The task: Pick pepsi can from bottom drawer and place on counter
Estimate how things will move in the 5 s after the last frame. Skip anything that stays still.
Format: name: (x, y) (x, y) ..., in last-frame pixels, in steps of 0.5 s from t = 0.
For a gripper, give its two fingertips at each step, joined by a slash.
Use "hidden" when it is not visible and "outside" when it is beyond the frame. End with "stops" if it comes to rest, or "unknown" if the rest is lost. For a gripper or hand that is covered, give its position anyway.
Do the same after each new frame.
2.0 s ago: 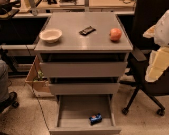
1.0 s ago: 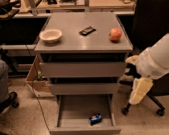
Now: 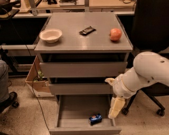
robot gripper: (105, 80)/(110, 117) (98, 84)/(102, 118) (92, 88)/(93, 117) (89, 90)/(91, 118) (87, 93)/(90, 119) (91, 97)/(94, 121) (94, 99)/(98, 122) (94, 100)/(98, 122) (94, 101)/(98, 122) (92, 102)/(97, 122) (92, 103)/(96, 122)

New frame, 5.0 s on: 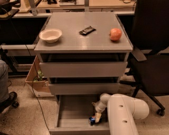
blue pepsi can: (95, 120) (93, 116) (92, 115) (92, 115) (94, 114) (99, 112) (106, 109) (107, 107) (112, 102) (116, 95) (117, 93)
robot gripper: (92, 103)/(96, 122) (92, 107)/(95, 119) (92, 109)/(94, 118) (93, 109)/(94, 118) (95, 109)/(96, 118) (100, 107)/(102, 117) (107, 104)/(109, 114) (108, 102)/(110, 112) (113, 97)/(116, 107) (116, 89)/(119, 101) (117, 86)/(120, 99)

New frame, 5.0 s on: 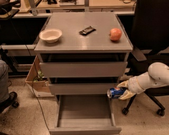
blue pepsi can: (117, 93) (119, 86) (123, 75) (124, 62) (123, 54) (118, 47) (109, 35) (100, 31) (93, 31) (87, 32) (81, 34)
robot gripper: (117, 86)/(120, 99) (120, 79)/(122, 91) (124, 68)/(126, 81) (126, 54)/(128, 68) (125, 46)/(127, 60) (119, 38)/(122, 53) (110, 27)/(112, 42) (102, 23)/(104, 38) (96, 23)/(97, 37) (90, 25)/(90, 39) (84, 27)/(84, 40)

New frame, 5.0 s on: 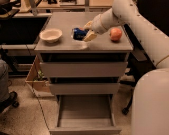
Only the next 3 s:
blue pepsi can: (81, 34) (79, 36) (79, 37) (78, 38) (77, 40) stops
robot gripper: (84, 27)/(84, 40) (81, 29)/(81, 42) (81, 30)/(81, 42) (82, 24)/(84, 44) (84, 19)/(88, 45) (90, 16)/(96, 47) (107, 16)/(113, 49)

